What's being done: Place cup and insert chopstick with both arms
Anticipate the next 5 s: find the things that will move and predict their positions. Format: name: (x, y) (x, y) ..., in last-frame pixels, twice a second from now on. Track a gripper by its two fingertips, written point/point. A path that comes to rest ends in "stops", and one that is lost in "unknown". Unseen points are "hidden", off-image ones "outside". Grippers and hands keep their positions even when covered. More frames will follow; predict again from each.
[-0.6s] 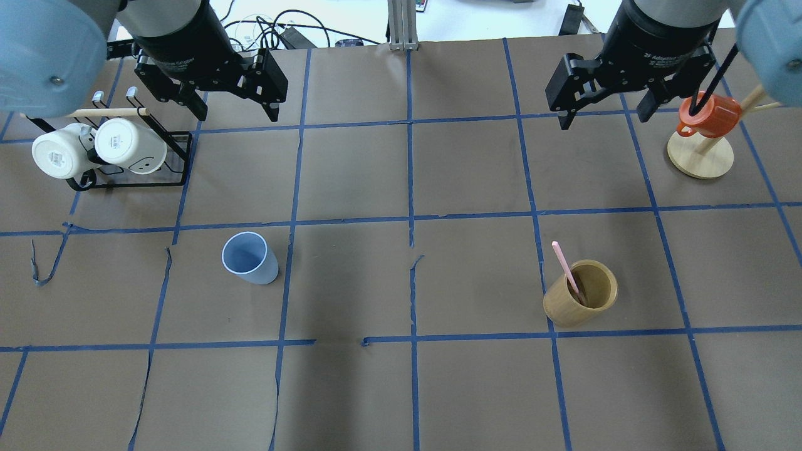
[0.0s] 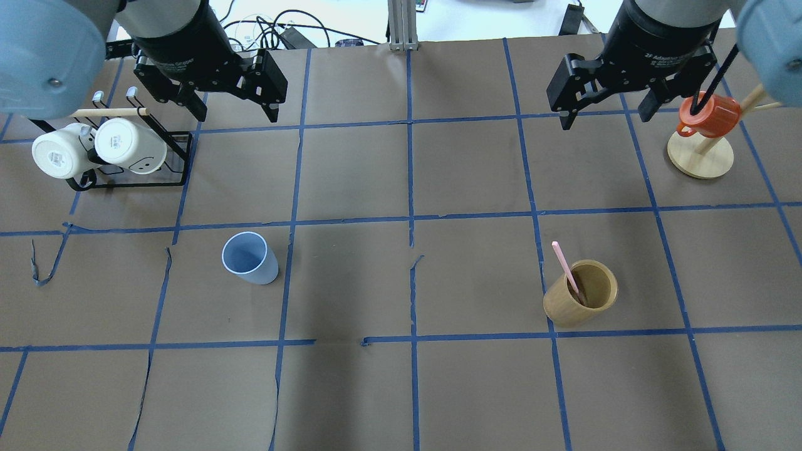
light blue cup: (251, 258) (251, 258) (251, 258) (251, 258) (251, 258) (251, 258) (271, 215) (338, 186) (390, 193) (408, 195) (411, 195)
robot's left gripper: (208, 117)/(273, 116) (207, 118)/(273, 117) (217, 146)/(278, 146) (240, 218)/(292, 217) (252, 254)/(295, 252) (269, 251)/(278, 251) (287, 207)/(290, 206) (354, 174)/(357, 174) (417, 187)/(419, 186) (411, 184)/(434, 179) (336, 131)/(389, 116)
robot's right gripper: (567, 122)/(641, 115) (568, 122)/(641, 115) (567, 126)/(639, 119) (566, 132)/(638, 124) (562, 161)/(629, 144) (558, 217)/(607, 190) (541, 255)/(581, 222) (543, 263)/(572, 229) (549, 260)/(565, 238) (554, 255)/(560, 246) (558, 251)/(561, 247)

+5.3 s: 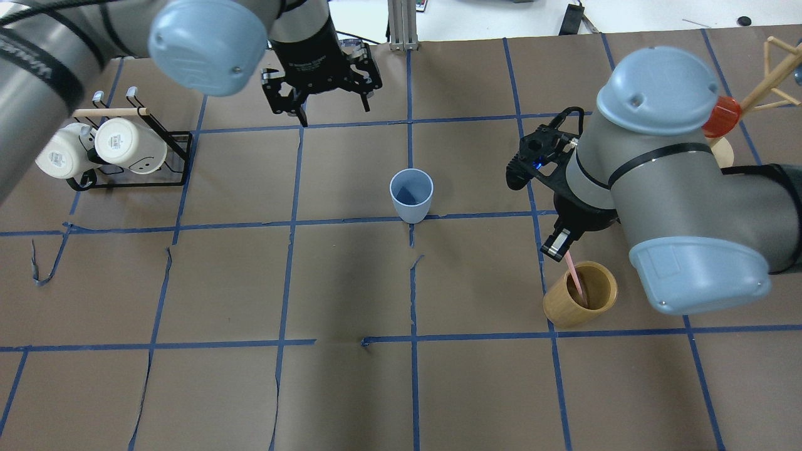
pink chopstick: (575, 277) (591, 226) (569, 178) (509, 126) (442, 120) (415, 140) (412, 158) (412, 169) (407, 163) stops
robot's left gripper: (290, 128)/(348, 114) (216, 156)/(278, 152) (172, 142)/(237, 136) stops
robot's right gripper: (561, 238)/(564, 233) (577, 194)/(581, 190) (573, 114)/(578, 110) (516, 61)/(521, 58) (442, 61)/(448, 59) (408, 93)/(414, 91) (410, 120)/(415, 119) (410, 128)/(416, 126) (400, 124)/(424, 116) (462, 109)/(508, 97) (551, 143)/(612, 133)

